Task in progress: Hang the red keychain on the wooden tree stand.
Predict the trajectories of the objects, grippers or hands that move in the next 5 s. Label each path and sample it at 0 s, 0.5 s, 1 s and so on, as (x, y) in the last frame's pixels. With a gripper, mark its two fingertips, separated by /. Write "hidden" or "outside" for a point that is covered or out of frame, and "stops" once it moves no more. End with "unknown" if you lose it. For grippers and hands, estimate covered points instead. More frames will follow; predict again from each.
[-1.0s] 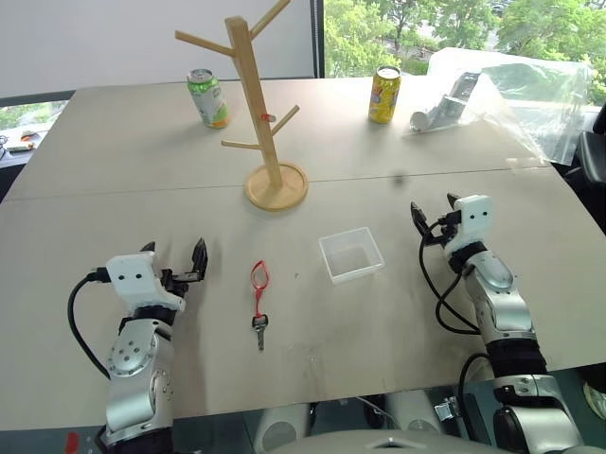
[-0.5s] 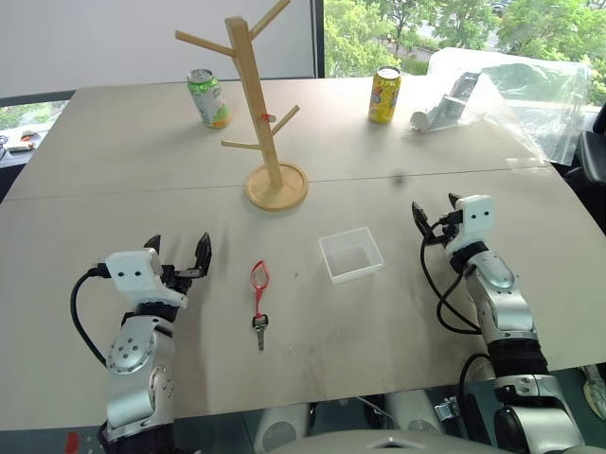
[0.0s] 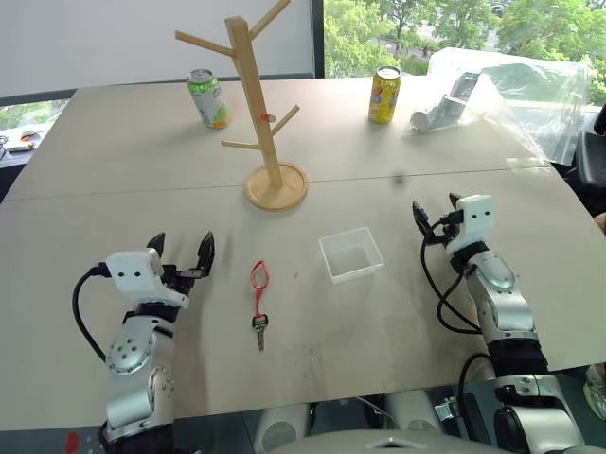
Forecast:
clear plastic box: (350, 255) (350, 255) (350, 255) (350, 255) (350, 255) (355, 255) (424, 198) (492, 187) (501, 192) stops
left gripper: (164, 233)/(210, 231) (243, 263)/(279, 294) (286, 291)/(313, 340) (291, 297)/(318, 344) (289, 297)/(318, 342) (288, 295)/(317, 339) (288, 289)/(318, 333) (287, 284)/(317, 327) (282, 273)/(315, 312) (259, 264)/(300, 287) (219, 275)/(273, 274)
right gripper: (414, 201)/(450, 193) (412, 182)/(449, 170) (377, 216)/(408, 198) (362, 237)/(391, 217) (355, 254)/(383, 233) (362, 253)/(371, 241) (430, 199)/(430, 190) (492, 182)/(495, 177) (497, 171)/(519, 167) (481, 188)/(517, 174) (414, 301)/(423, 255)

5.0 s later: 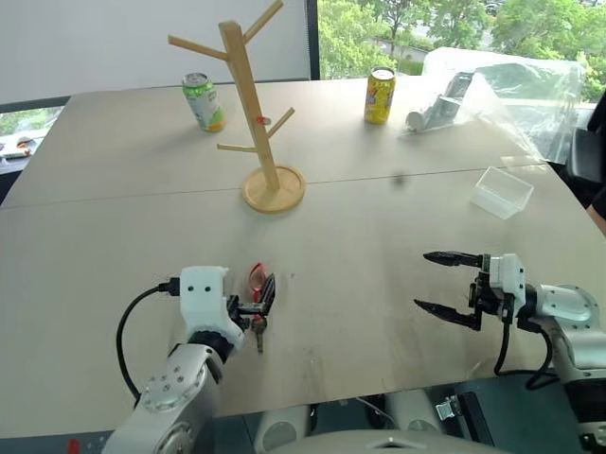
key with red loop keychain: (259, 305) (259, 305) (259, 301) (256, 282) (252, 263) (247, 191) (269, 146) (277, 140) (281, 138) (280, 139) (277, 143)
left gripper: (219, 275)/(273, 274) (230, 287)/(281, 285) (237, 287)/(276, 285) (241, 272)/(267, 270) (244, 257)/(257, 255) (243, 193)/(251, 191) (265, 151)/(273, 151) (276, 143)/(283, 143) (280, 139)/(287, 140) (271, 143)/(284, 144) (247, 157)/(278, 156)
right gripper: (414, 301)/(423, 255) (408, 323)/(411, 273) (408, 325)/(410, 275) (406, 313)/(410, 265) (403, 301)/(409, 255) (397, 242)/(409, 195) (390, 197)/(406, 150) (388, 192)/(404, 145) (387, 193)/(404, 147) (387, 192)/(407, 151) (390, 188)/(414, 156)

